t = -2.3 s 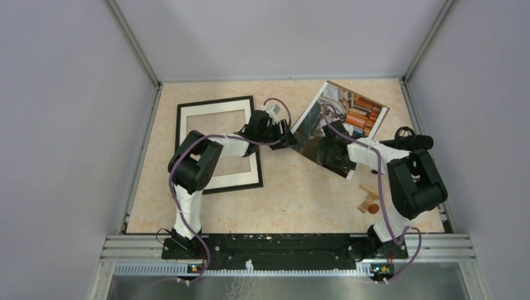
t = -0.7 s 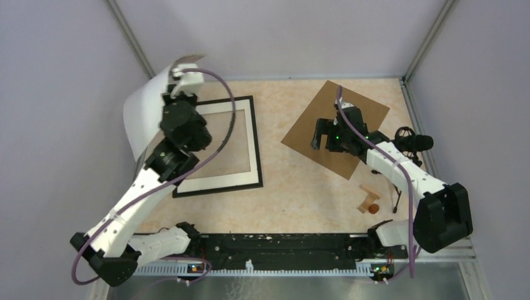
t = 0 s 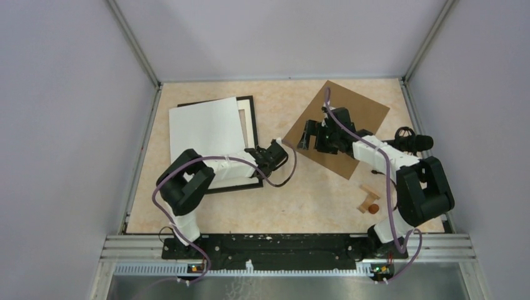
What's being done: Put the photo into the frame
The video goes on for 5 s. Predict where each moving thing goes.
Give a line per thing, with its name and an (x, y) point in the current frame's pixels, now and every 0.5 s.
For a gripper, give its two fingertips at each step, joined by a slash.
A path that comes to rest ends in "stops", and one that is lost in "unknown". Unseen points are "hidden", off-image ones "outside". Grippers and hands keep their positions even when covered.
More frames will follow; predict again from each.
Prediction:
photo print with white back: (207, 143) (210, 150) (212, 148) (215, 148) stops
robot's left gripper: (240, 162)/(240, 162) (243, 174)/(243, 174) (248, 165)/(248, 165) (249, 163)/(250, 163) (237, 153)/(257, 167) (189, 151)/(211, 143) (184, 180)/(202, 166) (180, 184)/(195, 167) (180, 185)/(194, 168) (187, 187)/(200, 169) (190, 189)/(203, 171)
robot's right gripper: (299, 146)/(318, 149) (307, 146)/(326, 151) (307, 147)/(326, 151) (282, 140)/(296, 148) (256, 146)/(266, 154) (255, 160)/(266, 164) (253, 173)/(266, 174) (247, 167)/(262, 166) (248, 175)/(263, 173) (255, 177)/(270, 180) (252, 175)/(263, 182)

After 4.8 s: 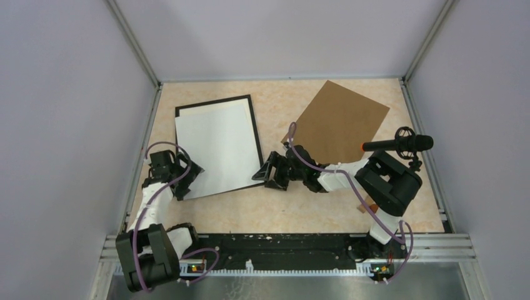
robot's left gripper: (190, 189)/(203, 171) (190, 189)/(203, 171) (190, 189)/(203, 171) (190, 189)/(203, 171) (190, 189)/(203, 171) (177, 160)/(194, 145) (181, 139)/(201, 127) (181, 133)/(200, 121) stops
robot's right gripper: (253, 177)/(264, 184) (254, 174)/(265, 181) (253, 170)/(264, 177) (247, 169)/(257, 176) (247, 162)/(252, 167) (250, 170)/(250, 170) (248, 157)/(248, 157) (250, 153)/(250, 153) (256, 156)/(256, 156) (245, 153)/(245, 154) (244, 159)/(244, 159)

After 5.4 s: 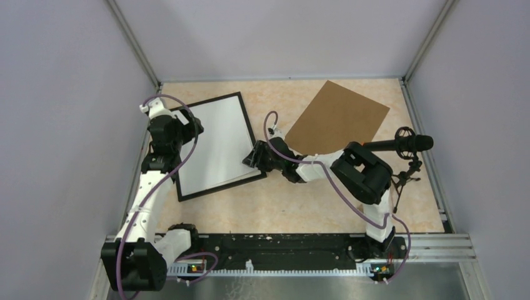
brown backing board: (337, 127) (337, 127) (337, 127) (337, 127) (331, 127) (323, 130) (316, 134) (311, 138) stops
robot's left gripper: (178, 132)/(198, 120) (201, 124)/(220, 119) (275, 124)/(292, 123) (282, 134)/(300, 134) (282, 142)/(299, 138) (285, 158)/(298, 148) (279, 153)/(294, 147) (272, 159)/(292, 155) (269, 155)/(289, 151) (274, 151)/(293, 144) (276, 150)/(291, 141)
robot's right gripper: (243, 160)/(251, 162) (278, 144)/(300, 143) (318, 150)/(341, 156) (320, 153)/(342, 160) (318, 155)/(339, 160) (305, 153)/(324, 158) (304, 164)/(324, 168) (321, 153)/(344, 156) (328, 143)/(350, 147) stops

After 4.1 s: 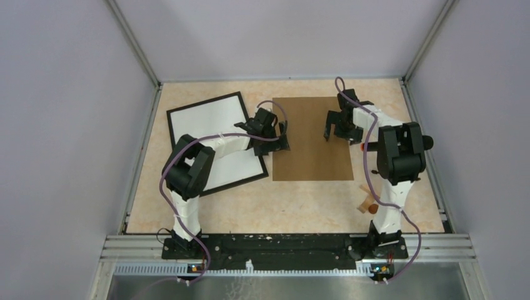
brown backing board: (311, 138) (311, 138) (312, 138) (303, 141) (289, 144) (289, 146) (292, 146) (293, 147) stops
robot's left gripper: (268, 153)/(288, 148) (275, 151)/(293, 144) (277, 151)/(292, 140) (281, 143)/(293, 132) (264, 152)/(281, 144) (256, 170)/(278, 166) (253, 171)/(275, 167) (258, 177)/(279, 173) (260, 176)/(281, 169) (264, 175)/(284, 167) (268, 172)/(288, 165)
robot's right gripper: (328, 140)/(350, 144) (328, 139)/(348, 144) (328, 138)/(349, 143) (319, 138)/(338, 143) (308, 141)/(326, 146) (305, 158)/(325, 161) (305, 159)/(325, 162) (313, 158)/(333, 163) (316, 150)/(337, 153) stops

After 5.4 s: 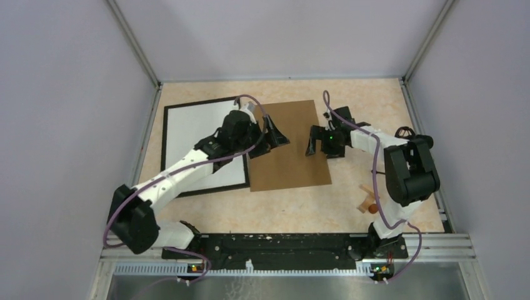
photo print with white back: (203, 146) (191, 146) (188, 146) (188, 146) (189, 147) (194, 148) stops
black picture frame: (203, 146) (191, 146) (188, 146) (188, 146) (189, 147) (194, 148) stops
brown backing board: (287, 144) (269, 151) (266, 152) (267, 152) (279, 152) (284, 153) (285, 153) (287, 152) (288, 151) (286, 146) (267, 145)
robot's left gripper: (270, 149)/(287, 141) (241, 163)/(260, 154) (220, 169)/(240, 159) (216, 172)/(235, 161) (223, 179)/(243, 170) (236, 178)/(258, 169) (248, 195)/(270, 186) (255, 197)/(276, 188) (258, 191)/(279, 185) (257, 182)/(279, 176) (236, 178)/(257, 169)
robot's right gripper: (306, 155)/(326, 158) (292, 164)/(311, 167) (281, 174)/(300, 175) (285, 170)/(304, 174) (300, 166)/(319, 170) (316, 171)/(337, 173) (318, 174)/(340, 175) (315, 175)/(336, 176) (313, 175)/(334, 177) (313, 175)/(334, 177) (293, 171)/(312, 173)

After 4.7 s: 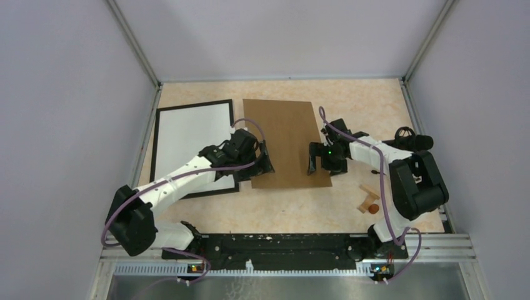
photo print with white back: (195, 148) (195, 148) (195, 148) (195, 148) (195, 148) (195, 148) (195, 148) (195, 148) (200, 150) (221, 154) (236, 157)
black picture frame: (195, 148) (195, 148) (195, 148) (195, 148) (195, 148) (195, 148) (195, 148) (195, 148) (200, 150) (221, 154) (236, 157)
brown backing board: (285, 143) (252, 147) (241, 150) (240, 149) (240, 149) (238, 148) (237, 148) (237, 148) (237, 151) (242, 153) (247, 153)
robot's left gripper: (252, 178)/(274, 170) (221, 186)/(242, 175) (202, 185)/(222, 174) (211, 178)/(230, 165) (207, 181)/(225, 167) (202, 171)/(220, 158) (157, 138)/(174, 124) (147, 139)/(164, 126) (159, 136)/(172, 123) (186, 144)/(196, 131) (191, 162)/(200, 147)
robot's right gripper: (308, 174)/(328, 176) (279, 170)/(298, 171) (271, 175)/(287, 178) (277, 169)/(291, 173) (271, 158)/(281, 163) (269, 160)/(270, 160) (269, 159)/(269, 159) (268, 158)/(268, 158) (268, 158)/(268, 158) (274, 162)/(274, 162) (278, 161)/(278, 161)

